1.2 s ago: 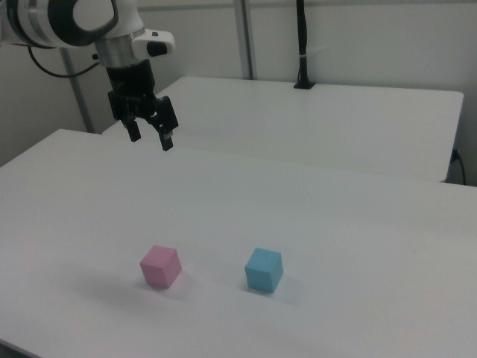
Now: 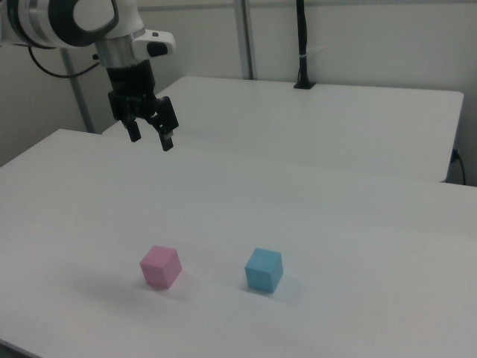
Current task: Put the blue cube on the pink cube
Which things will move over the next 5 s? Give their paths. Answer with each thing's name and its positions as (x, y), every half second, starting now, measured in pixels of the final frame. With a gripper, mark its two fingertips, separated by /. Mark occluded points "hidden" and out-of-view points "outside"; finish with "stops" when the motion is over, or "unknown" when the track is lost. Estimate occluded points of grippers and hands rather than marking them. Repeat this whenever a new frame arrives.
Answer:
blue cube: (264, 270) (264, 270) (264, 270) (264, 270) (264, 270) (258, 265) (242, 259) (189, 251) (145, 244) (149, 245) (151, 245)
gripper: (166, 148)/(137, 141) (181, 152)/(146, 148) (233, 177)/(194, 172) (261, 226)/(225, 220) (276, 254)/(240, 249) (275, 272)/(243, 267) (250, 257)/(227, 253) (167, 227)/(144, 225) (151, 246)/(130, 243) (157, 246)/(137, 243) (165, 243)/(132, 238)

